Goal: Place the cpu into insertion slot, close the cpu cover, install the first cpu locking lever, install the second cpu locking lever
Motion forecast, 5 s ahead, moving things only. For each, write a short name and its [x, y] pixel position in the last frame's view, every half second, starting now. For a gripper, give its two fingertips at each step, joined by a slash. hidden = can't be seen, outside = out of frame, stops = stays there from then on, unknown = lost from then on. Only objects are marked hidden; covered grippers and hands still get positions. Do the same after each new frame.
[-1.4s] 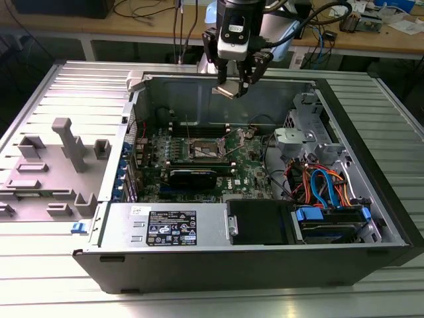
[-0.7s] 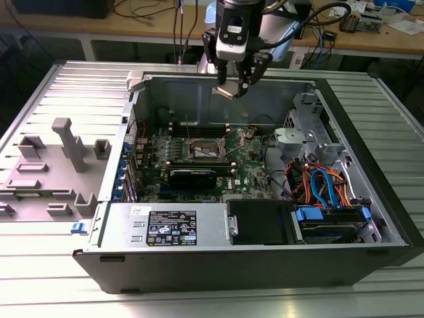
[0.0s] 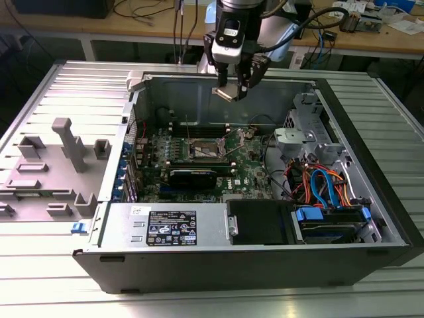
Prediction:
silver CPU chip: [228, 92] [227, 95] [227, 98] [224, 101] [219, 103] [219, 105] [219, 105] [219, 105] [219, 106] [219, 108] [219, 110]
gripper: [239, 98]/[223, 88] [238, 101]/[222, 91] [236, 105]/[222, 94] [234, 106]/[220, 95] [229, 109]/[216, 98] [229, 111]/[216, 100] stops

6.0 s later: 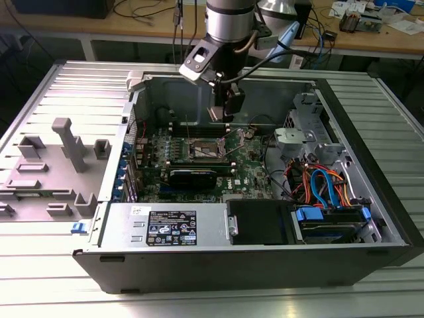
silver CPU chip: [219, 114] [219, 116] [219, 117] [220, 119] [220, 119] [219, 120] [218, 123] [217, 125] stops
gripper: [226, 122]/[220, 109] [225, 125]/[220, 112] [224, 127]/[220, 114] [224, 127]/[220, 114] [224, 127]/[220, 114] [222, 129]/[219, 116] [221, 133]/[219, 119] [221, 134]/[219, 120] [221, 133]/[219, 120] [221, 134]/[218, 120] [219, 136]/[217, 123]

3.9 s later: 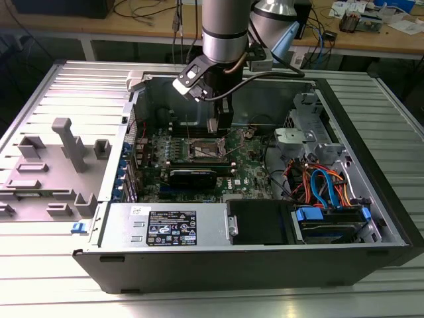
silver CPU chip: [217, 125] [217, 125] [216, 127] [214, 130] [212, 133] [210, 139] [209, 143] stops
gripper: [221, 133]/[219, 120] [221, 134]/[219, 120] [219, 135]/[217, 122] [217, 139]/[216, 126] [214, 143]/[213, 129] [210, 144]/[209, 131] [209, 151]/[208, 137] stops

